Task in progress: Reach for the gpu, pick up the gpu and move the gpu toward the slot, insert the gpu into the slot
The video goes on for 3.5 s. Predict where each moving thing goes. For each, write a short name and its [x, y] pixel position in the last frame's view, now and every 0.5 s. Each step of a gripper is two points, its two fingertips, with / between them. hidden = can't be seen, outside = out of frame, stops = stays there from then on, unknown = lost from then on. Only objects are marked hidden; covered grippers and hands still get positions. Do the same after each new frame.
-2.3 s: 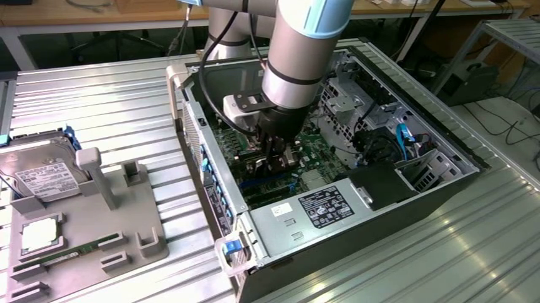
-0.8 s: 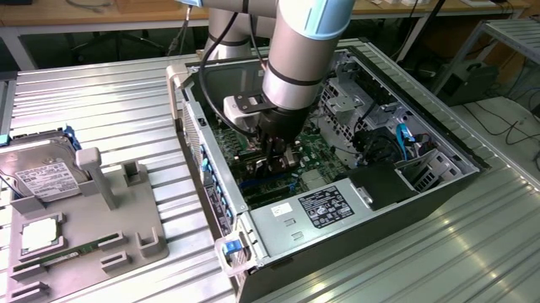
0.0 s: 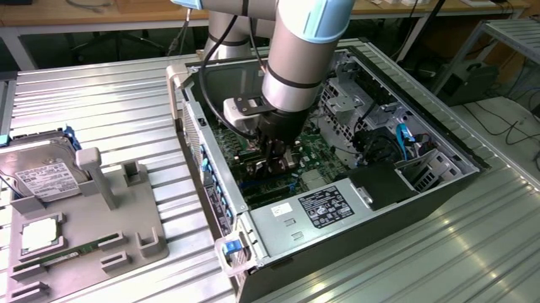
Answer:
gripper: [263, 167]/[266, 174] [263, 167]/[266, 175] [263, 167]/[266, 175] [262, 169]/[266, 177] [262, 169]/[266, 177] [262, 169]/[266, 176] [263, 163]/[268, 174] [265, 154]/[270, 165]

